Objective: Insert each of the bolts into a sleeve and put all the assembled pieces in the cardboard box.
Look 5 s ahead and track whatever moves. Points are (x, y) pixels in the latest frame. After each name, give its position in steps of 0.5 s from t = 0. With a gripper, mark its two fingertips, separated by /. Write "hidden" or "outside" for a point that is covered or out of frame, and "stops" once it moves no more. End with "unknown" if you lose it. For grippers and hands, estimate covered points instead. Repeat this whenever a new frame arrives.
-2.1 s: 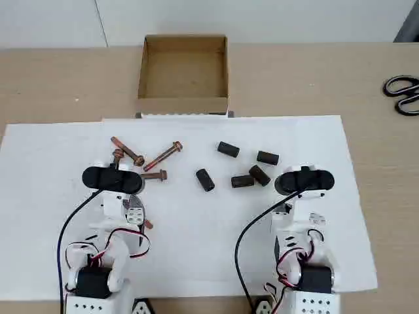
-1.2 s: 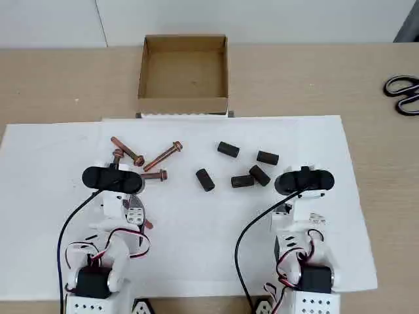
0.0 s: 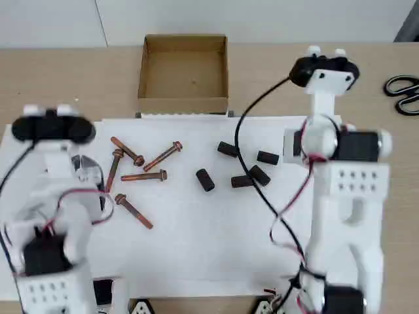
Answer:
black cylindrical sleeve: (268, 158) (268, 158) (268, 158) hidden hidden (269, 157) (279, 147) (288, 155) (297, 163) stops
left gripper: (79, 157)/(84, 158) (97, 157)/(105, 161) (118, 164)/(137, 177) (120, 169)/(142, 189) (120, 169)/(142, 190) (119, 178)/(130, 192) (122, 155)/(131, 163) (144, 141)/(156, 150) (159, 141)/(173, 153) (160, 145)/(173, 158) (160, 146)/(172, 158)
right gripper: (298, 136)/(304, 136) (282, 144)/(288, 135) (268, 164)/(275, 145) (266, 167)/(272, 148) (266, 166)/(271, 151) (267, 162)/(271, 151) (276, 152)/(281, 141) (285, 160)/(290, 149) (293, 167)/(298, 157) stops

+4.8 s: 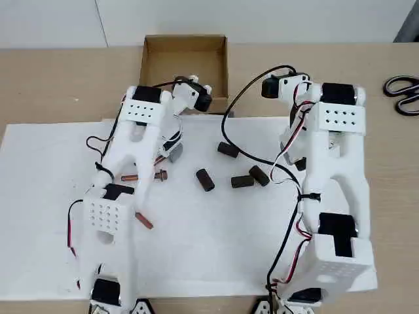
copper flange bolt: (163, 156) (162, 153) (160, 149) (160, 147) (161, 149) (175, 153) (189, 162) (191, 165) (195, 169) (201, 175) (207, 187)
left gripper: (160, 148)/(174, 161) (159, 144)/(170, 154) (158, 141)/(167, 147) (155, 139)/(164, 141) (151, 138)/(162, 137) (162, 142)/(174, 138) (176, 152)/(188, 148) (178, 154)/(191, 150) (182, 158)/(195, 154) (188, 165)/(202, 161) (193, 176)/(205, 173)
right gripper: (293, 167)/(298, 157) (292, 174)/(299, 165) (291, 181)/(300, 174) (275, 185)/(285, 178) (236, 184)/(247, 177) (208, 193)/(220, 185) (202, 197)/(213, 189) stops

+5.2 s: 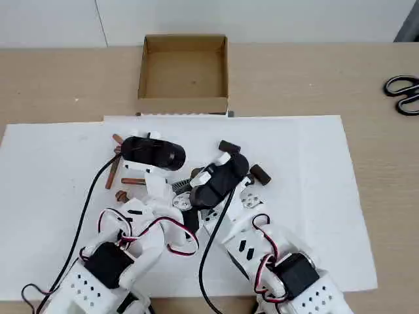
copper flange bolt: (209, 191) hidden hidden hidden hidden (207, 58) (211, 61) hidden (218, 69) stops
black cylindrical sleeve: hidden hidden hidden hidden (202, 60) hidden hidden hidden hidden hidden (219, 82)
left gripper: (194, 180)/(207, 178) (183, 180)/(210, 202) (147, 159)/(161, 165) (117, 169)/(122, 170) (125, 181)/(130, 182) (126, 183)/(130, 184) (126, 183)/(130, 184) (124, 183)/(129, 184) (121, 184)/(126, 185) stops
right gripper: (203, 197)/(215, 189) (206, 195)/(218, 187) (218, 182)/(230, 175) (221, 121)/(233, 116) (196, 63)/(208, 58) (203, 69)/(213, 63) (203, 75)/(219, 63) (207, 89)/(223, 77) (212, 111)/(226, 97) (220, 132)/(230, 116) (227, 152)/(235, 134)

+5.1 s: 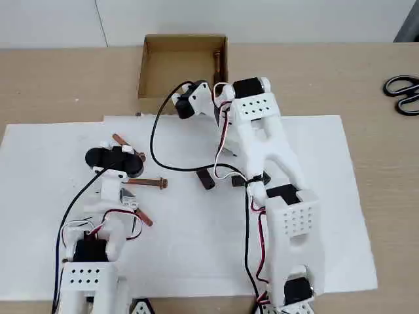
left gripper: (119, 186)/(124, 186) (119, 186)/(124, 186) (119, 186)/(124, 186) (116, 177)/(120, 178) (116, 168)/(122, 170) (131, 162)/(138, 171) (143, 170)/(144, 184) (142, 174)/(142, 188) (149, 175)/(149, 189) (152, 178)/(152, 189) (151, 173)/(151, 182)
right gripper: (228, 156)/(236, 138) (228, 156)/(234, 140) (227, 156)/(232, 142) (235, 147)/(241, 135) (251, 147)/(256, 137) (289, 179)/(295, 168) (302, 203)/(308, 193) stops

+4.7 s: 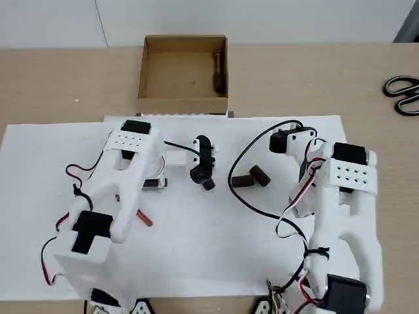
copper flange bolt: (145, 183) (144, 173) hidden (159, 168) (163, 181) (167, 178) (175, 176) (185, 181) (189, 187) (186, 184) (183, 181)
black cylindrical sleeve: hidden hidden (299, 188) (274, 199) hidden hidden hidden hidden hidden hidden hidden
left gripper: (152, 179)/(152, 188) (151, 169)/(151, 178) (147, 166)/(152, 175) (156, 159)/(167, 162) (153, 170)/(165, 167) (153, 169)/(166, 164) (161, 169)/(174, 162) (170, 173)/(184, 168) (176, 178)/(190, 175) (172, 173)/(186, 169) (168, 170)/(182, 165)
right gripper: (300, 207)/(306, 197) (299, 205)/(306, 195) (295, 198)/(305, 192) (268, 201)/(280, 196) (242, 200)/(254, 193) (219, 205)/(230, 197) (204, 210)/(216, 201) (202, 211)/(214, 202) (201, 211)/(213, 202) (199, 211)/(211, 202) (197, 211)/(209, 203)

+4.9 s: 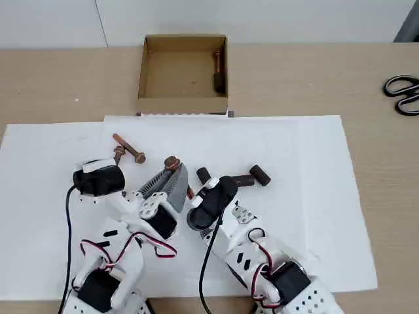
copper flange bolt: (183, 181) (181, 180) (179, 180) (180, 183) (191, 197) (200, 206) (205, 207) (209, 207) hidden hidden hidden
left gripper: (168, 170)/(183, 165) (167, 170)/(181, 165) (165, 170)/(179, 164) (166, 173)/(179, 167) (177, 185)/(190, 183) (185, 193)/(197, 194) (184, 191)/(205, 214) (184, 184)/(207, 217) (169, 183)/(186, 204) (150, 183)/(158, 190) (144, 184)/(149, 185)
right gripper: (198, 211)/(209, 203) (196, 212)/(208, 203) (194, 212)/(206, 204) (193, 212)/(205, 204) (195, 212)/(206, 203) (197, 211)/(208, 203) (201, 211)/(213, 202) (203, 211)/(214, 202) (213, 189)/(225, 181) (226, 161)/(238, 156) (216, 109)/(227, 104)

